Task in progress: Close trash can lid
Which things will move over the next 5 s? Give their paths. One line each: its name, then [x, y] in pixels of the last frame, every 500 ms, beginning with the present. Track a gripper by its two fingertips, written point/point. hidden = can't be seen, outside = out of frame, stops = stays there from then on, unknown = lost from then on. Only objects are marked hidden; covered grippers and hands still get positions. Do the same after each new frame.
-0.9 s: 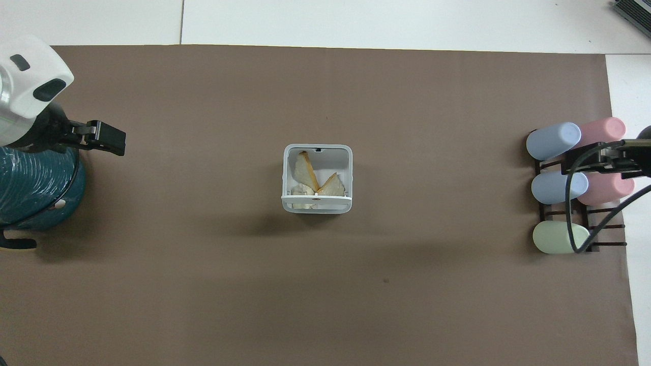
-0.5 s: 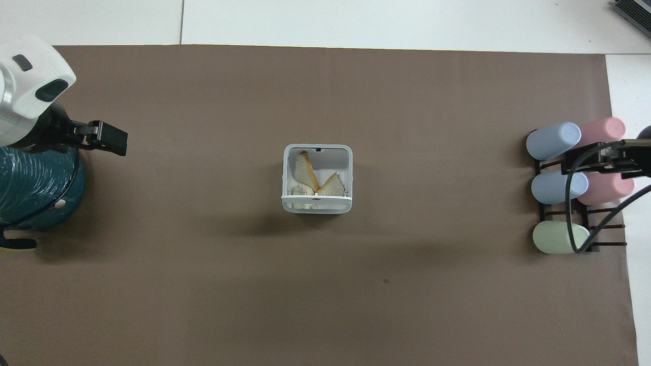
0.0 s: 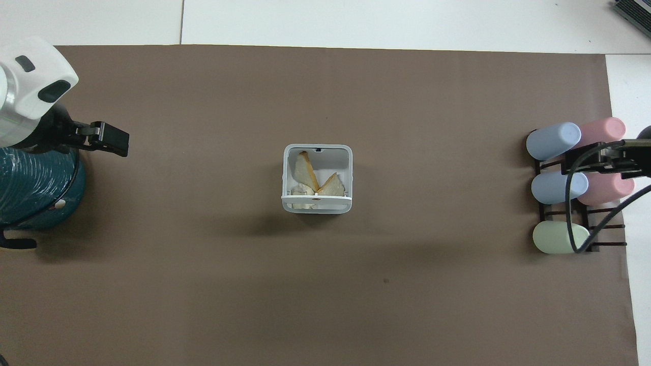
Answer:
white trash can lid: [317, 202] [317, 202] [317, 202] [317, 202] [317, 202] [317, 195] [317, 185] [317, 181] stops
robot's left gripper: [121, 147]/[66, 145] [184, 149]/[130, 148] [268, 176]/[222, 181] [290, 200]/[256, 203] [305, 207]/[298, 207] [313, 186]/[309, 187] [313, 160]/[310, 162] [308, 149]/[307, 149] [313, 151]/[313, 151] stops

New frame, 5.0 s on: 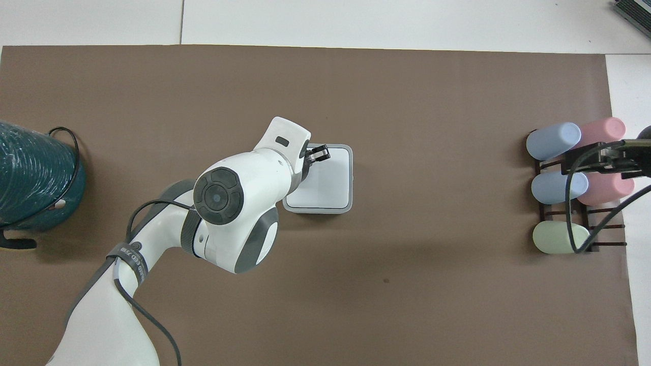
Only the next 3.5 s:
robot's left gripper: [314, 150]/[314, 151] [318, 148]/[317, 149] [294, 141]/[294, 141] [181, 136]/[181, 136] [95, 152]/[94, 152] [89, 152]/[78, 151] [110, 147]/[58, 138] [115, 145]/[61, 139]

